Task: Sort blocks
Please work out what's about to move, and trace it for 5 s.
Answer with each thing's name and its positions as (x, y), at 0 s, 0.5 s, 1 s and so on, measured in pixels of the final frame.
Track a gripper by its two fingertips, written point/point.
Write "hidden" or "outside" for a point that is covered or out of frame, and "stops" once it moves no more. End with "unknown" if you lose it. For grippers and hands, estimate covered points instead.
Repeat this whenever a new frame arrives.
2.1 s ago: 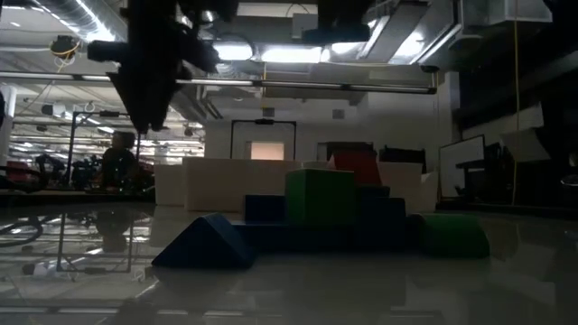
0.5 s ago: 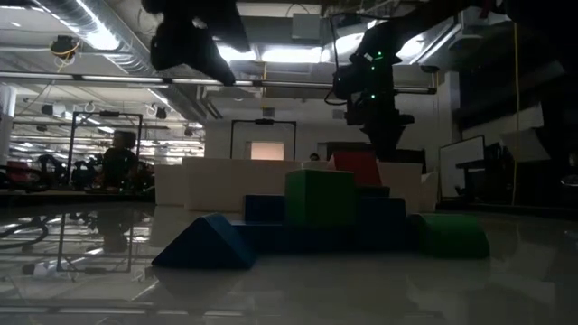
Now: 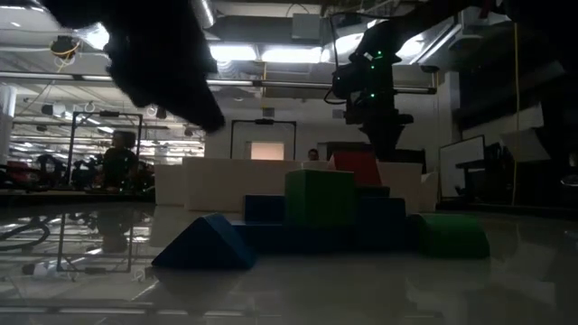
blue triangular block: (204, 245) (204, 245) (216, 204) (255, 50) (317, 61) (346, 117) hidden hidden hidden hidden hidden
robot's left gripper: (220, 120)/(210, 72) (216, 240)/(205, 244) (217, 226)/(209, 225) (258, 52)/(253, 37) (322, 69)/(326, 66) (351, 120)/(358, 119) (365, 138)/(374, 138) (349, 143)/(364, 140) (312, 78)/(320, 71) (223, 43)/(224, 30) (156, 34)/(149, 9)
robot's right gripper: (380, 159)/(387, 158) (382, 159)/(389, 158) (387, 136)/(393, 137) (392, 61)/(398, 66) outside/(401, 8) outside outside outside outside (320, 53)/(333, 63) (288, 153)/(304, 155)

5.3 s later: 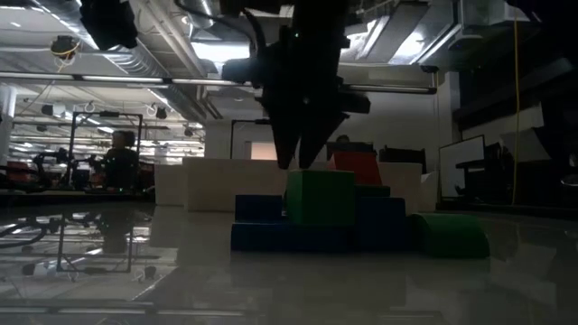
robot's right gripper: (285, 167)/(301, 167) (293, 187)/(308, 185) (295, 205)/(309, 202) (294, 204)/(308, 201) (294, 205)/(309, 202) (299, 202)/(314, 200) (315, 191)/(329, 189) (316, 191)/(337, 190) (320, 218)/(350, 213) (312, 217)/(326, 216) (350, 152)/(358, 151)

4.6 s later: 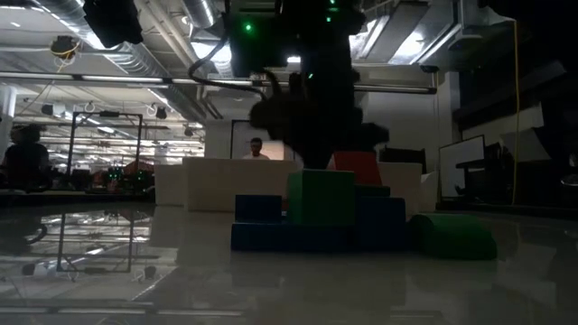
flat blue block: hidden (349, 146) (366, 148) hidden hidden hidden hidden hidden hidden hidden hidden
robot's left gripper: (139, 39)/(125, 13) (140, 40)/(127, 13) (182, 29)/(176, 3) (253, 95)/(260, 78) (267, 197)/(283, 194) (279, 204)/(295, 202) (281, 213)/(294, 213) (331, 129)/(340, 121) (318, 119)/(329, 115) (320, 105)/(330, 97) (290, 56)/(296, 45)
robot's right gripper: (327, 207)/(340, 207) (345, 147)/(352, 146) (365, 146)/(373, 145) (371, 153)/(385, 150) (371, 153)/(385, 150) (370, 153)/(385, 150) (371, 127)/(383, 127) (381, 48)/(391, 55) outside outside/(462, 25) (434, 97)/(498, 147)

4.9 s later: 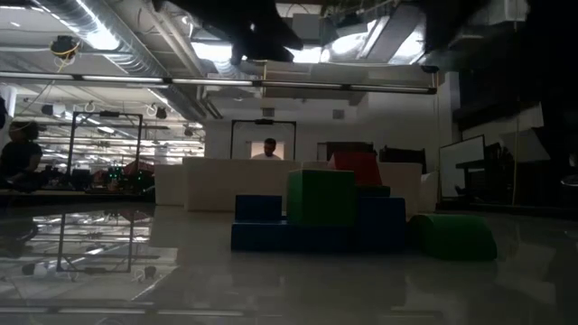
green cube: (321, 198) (321, 198) (321, 198) (314, 198) (304, 198) stops
green half-round block: (452, 237) (452, 237) (447, 237) (427, 159) (381, 53) (312, 81) (308, 115) hidden hidden hidden hidden
blue cube: (377, 224) (377, 224) (376, 224) (370, 225) (363, 225) stops
robot's left gripper: (295, 59)/(302, 48) (281, 58)/(285, 47) (270, 44)/(271, 27) (209, 47)/(200, 22) (163, 22)/outside outside (209, 50)/(213, 8) (272, 82)/(284, 42) (273, 83)/(281, 45) (289, 90)/(293, 67) (285, 132)/(278, 116)
robot's right gripper: (427, 58)/(487, 113) (424, 209)/(492, 238) (410, 234)/(454, 247) (411, 174)/(440, 184) (346, 25)/(360, 31) (308, 88)/(315, 87) (304, 117)/(311, 119) (298, 141)/(308, 143) (319, 138)/(331, 140) (344, 101)/(355, 105) (349, 75)/(360, 83)

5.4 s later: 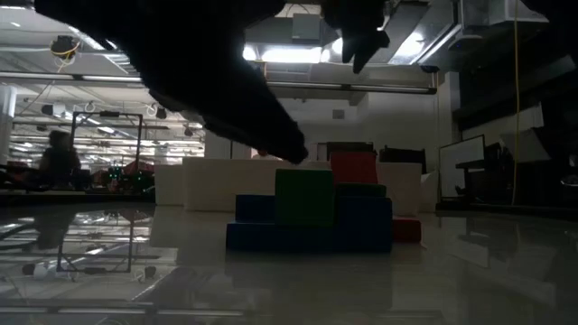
green cube: (304, 198) (313, 191) (309, 190) (285, 195) (273, 184) (283, 131) (280, 122) (267, 157) hidden hidden hidden
red wedge block: (353, 172) (368, 172) stops
dark green block: (360, 196) (372, 196) stops
robot's left gripper: (302, 155)/(297, 144) (318, 188)/(317, 184) (319, 188)/(315, 189) (307, 204)/(297, 211) (309, 202)/(300, 208) (341, 78)/(347, 74) (288, 132)/(294, 136) (270, 154)/(276, 157) (268, 134)/(276, 136) (236, 89)/(241, 87) (221, 82)/(222, 77)
robot's right gripper: (345, 64)/(354, 73) (342, 51)/(349, 63) (343, 34)/(347, 48) (344, 31)/(347, 46) (343, 31)/(347, 47) (344, 34)/(346, 48) (344, 31)/(346, 46) (323, 22)/(330, 40) (312, 45)/(317, 67) (300, 110)/(303, 130) (306, 183)/(312, 187)

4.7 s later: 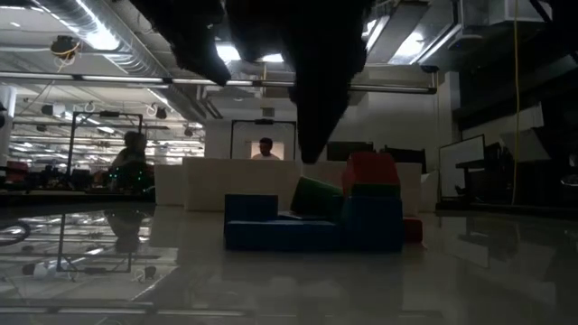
blue square block: (251, 217) (251, 217) (251, 217) (251, 217) (251, 217) (251, 217) (251, 217) (251, 217) (251, 217) (259, 216) (268, 168)
green cylinder block: (319, 200) (319, 200) (320, 191) (314, 145) (292, 110) (284, 130) hidden hidden hidden hidden hidden
robot's left gripper: (225, 84)/(229, 80) (222, 79)/(222, 73) (222, 77)/(222, 71) (221, 78)/(222, 70) (161, 63)/(162, 50) (146, 48)/(147, 26) (193, 63)/(188, 36) (237, 126)/(222, 110) (251, 197)/(232, 192) (254, 221)/(243, 221) (273, 141)/(266, 133)
robot's right gripper: (304, 149)/(306, 161) (307, 198)/(313, 199) (309, 212)/(312, 211) (288, 140)/(294, 145) (275, 114)/(279, 115) (276, 128)/(283, 127) (292, 132)/(299, 134) (329, 131)/(335, 133) (326, 127)/(332, 129) (320, 102)/(327, 106) (334, 8)/(340, 21)

